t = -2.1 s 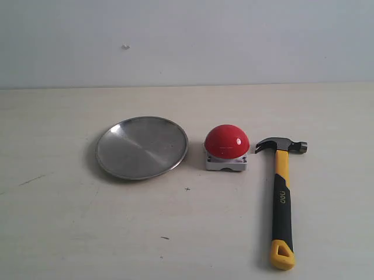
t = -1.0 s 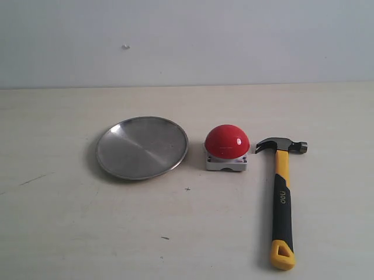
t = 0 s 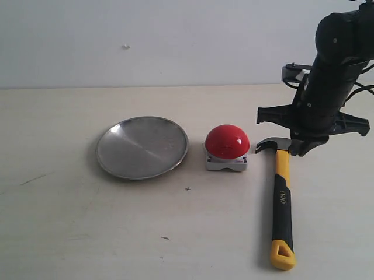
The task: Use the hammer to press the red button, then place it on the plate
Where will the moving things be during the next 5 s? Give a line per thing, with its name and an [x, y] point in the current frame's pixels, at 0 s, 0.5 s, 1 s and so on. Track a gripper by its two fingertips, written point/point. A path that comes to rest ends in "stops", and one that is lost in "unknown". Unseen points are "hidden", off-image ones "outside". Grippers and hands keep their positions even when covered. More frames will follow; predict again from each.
yellow and black claw hammer: [282, 201] [282, 201] [282, 201] [284, 197] [286, 192] [316, 140] [309, 110] [315, 112] stops
robot's left gripper: outside outside outside outside outside outside outside outside outside outside [226, 138]/[256, 161]
robot's right gripper: [293, 152]/[298, 152] [278, 160]/[310, 167] [273, 163]/[303, 170] [269, 166]/[297, 172] [274, 166]/[290, 170] [300, 99]/[318, 101] [283, 52]/[305, 52] [300, 53]/[322, 54] stops

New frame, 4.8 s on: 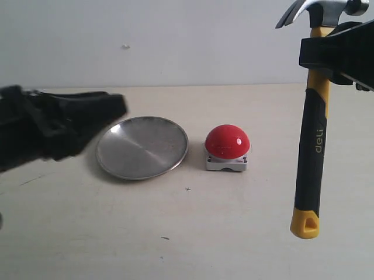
yellow and black claw hammer: [314, 114] [314, 116] [314, 116] [309, 112] [301, 100] [233, 96] [178, 97] [171, 120] [168, 132] [185, 124] [154, 70]
robot's left gripper: [119, 104]/[137, 109] [304, 132]/[347, 157] [308, 136]/[348, 158] [321, 146]/[337, 154] [298, 124]/[312, 129] [206, 100]/[218, 105] [166, 119]/[178, 127] [165, 139]/[177, 147] [163, 152]/[175, 159] [180, 138]/[191, 144] [149, 88]/[163, 92]
robot's right gripper: [301, 54]/[322, 55] [301, 54]/[322, 56] [300, 55]/[322, 56] [301, 58]/[323, 59] [315, 89]/[363, 89] [354, 80]/[371, 79] [366, 121]/outside outside outside outside outside

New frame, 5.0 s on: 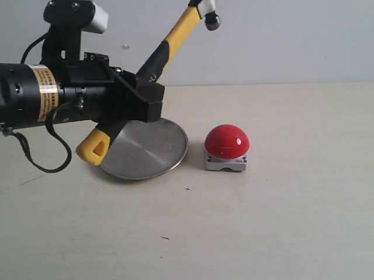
yellow and black claw hammer: [154, 70] [132, 103] [126, 118] [128, 136] [123, 140] [140, 138] [142, 143] [144, 149] stops
robot's left gripper: [149, 88]/[163, 92] [138, 119]/[147, 117] [131, 130]/[140, 127] [136, 147]/[144, 143] [129, 151]/[138, 148] [144, 150]/[153, 147] [139, 156]/[149, 154] [140, 151]/[155, 147] [124, 131]/[141, 128] [110, 111]/[110, 111] [49, 99]/[49, 99]

